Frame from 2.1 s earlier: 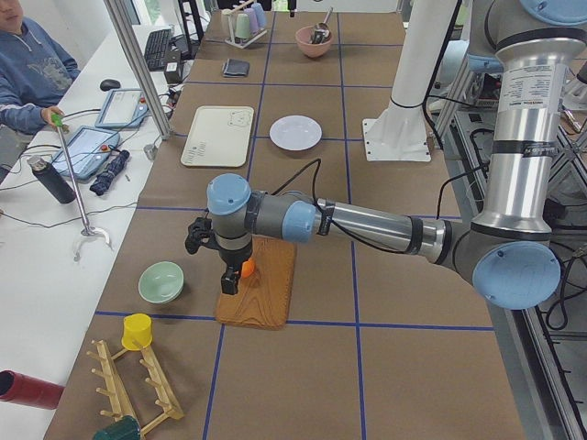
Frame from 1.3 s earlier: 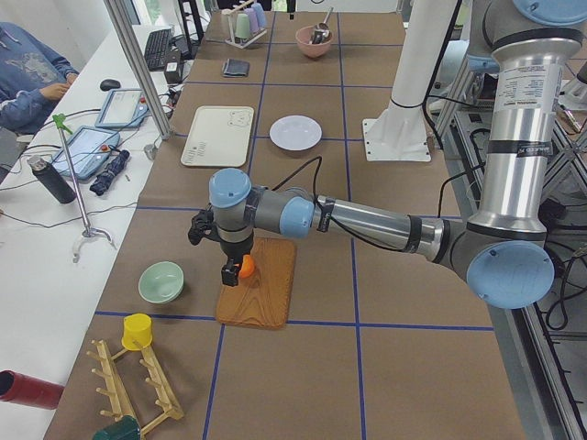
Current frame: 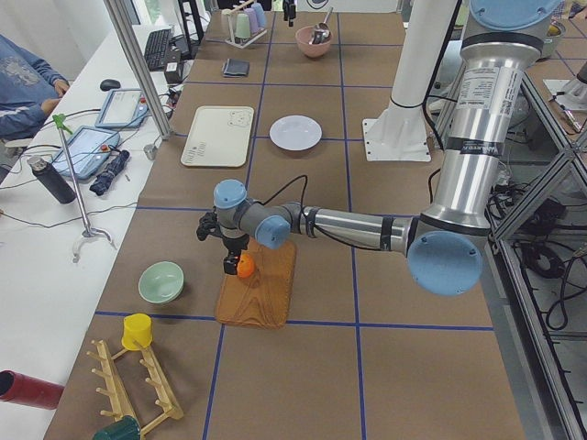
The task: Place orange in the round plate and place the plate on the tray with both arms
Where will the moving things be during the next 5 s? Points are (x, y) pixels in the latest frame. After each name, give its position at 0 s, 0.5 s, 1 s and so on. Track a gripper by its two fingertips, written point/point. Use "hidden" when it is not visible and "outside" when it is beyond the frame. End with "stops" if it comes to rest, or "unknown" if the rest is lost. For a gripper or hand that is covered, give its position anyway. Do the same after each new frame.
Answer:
orange: (246, 266) (246, 266) (246, 253) (248, 214) (260, 182) (277, 153) (293, 129) stops
robot's left gripper: (234, 273)/(244, 250) (239, 273)/(249, 251) (241, 272)/(249, 256) (239, 233)/(245, 217) (270, 174)/(273, 160) (291, 143)/(293, 131) (294, 136)/(295, 125) (297, 137)/(299, 125) (292, 139)/(294, 124) (277, 158)/(282, 140) (261, 186)/(269, 167)
robot's right gripper: (291, 28)/(286, 22) (290, 30)/(285, 24) (290, 30)/(285, 25) (290, 30)/(285, 25) (289, 31)/(284, 25) (289, 33)/(284, 28) (288, 35)/(283, 30) (285, 39)/(281, 34) (281, 52)/(279, 47) (287, 84)/(286, 79) (289, 101)/(291, 101)

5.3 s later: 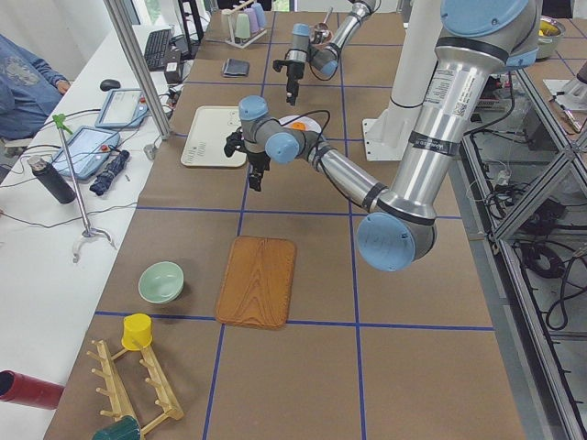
orange: (297, 130) (297, 130) (297, 130) (297, 130) (297, 130) (282, 125) (264, 120) (244, 118) (221, 125) hidden hidden
round white plate: (295, 133) (295, 133) (295, 133) (295, 133) (295, 133) (282, 126) (267, 116) (250, 112) (230, 120) (222, 127) (222, 130)
robot's left gripper: (258, 190)/(266, 172) (254, 193)/(262, 173) (254, 194)/(262, 175) (254, 194)/(262, 174) (254, 195)/(262, 175) (254, 196)/(261, 176) (250, 197)/(258, 177) (228, 218)/(240, 197) (216, 235)/(231, 214) stops
robot's right gripper: (288, 103)/(292, 106) (295, 111)/(299, 115) (297, 117)/(301, 120) (298, 120)/(301, 122) (298, 122)/(300, 123) (293, 118)/(293, 118) (278, 104)/(278, 105) (257, 100)/(258, 101) (238, 112)/(238, 112) (234, 118)/(235, 119) (234, 116)/(241, 123)

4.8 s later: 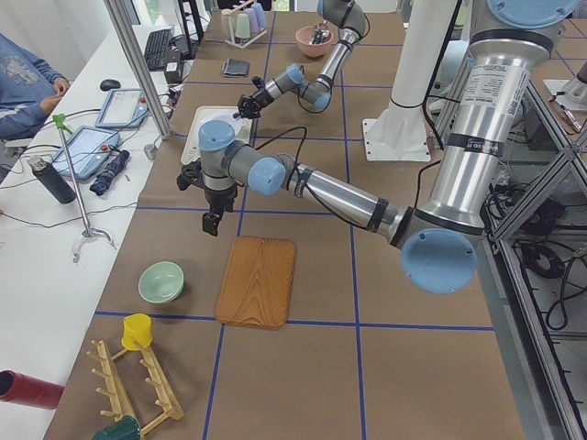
robot's left gripper: (214, 234)/(229, 213) (212, 233)/(227, 212) (212, 235)/(227, 213) (213, 237)/(227, 216) (210, 239)/(226, 217) (203, 248)/(220, 225) (203, 267)/(221, 241) (211, 285)/(226, 255) (213, 285)/(228, 255) (226, 277)/(237, 246) (252, 291)/(262, 260)
robot's right gripper: (234, 119)/(235, 120) (244, 111)/(254, 121) (265, 100)/(274, 110) (260, 89)/(265, 93) (253, 57)/(255, 55) (265, 28)/(263, 24) (271, 17)/(267, 12) (268, 9)/(263, 2) (275, 7)/outside (282, 9)/(277, 2) (283, 14)/(278, 6)

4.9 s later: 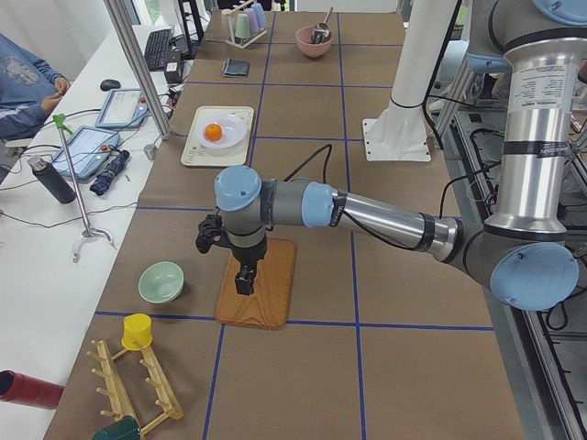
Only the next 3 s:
robot's left gripper: (248, 291)/(258, 260) (253, 290)/(263, 259) (251, 295)/(261, 263) (248, 296)/(258, 264) (244, 301)/(255, 270) stops

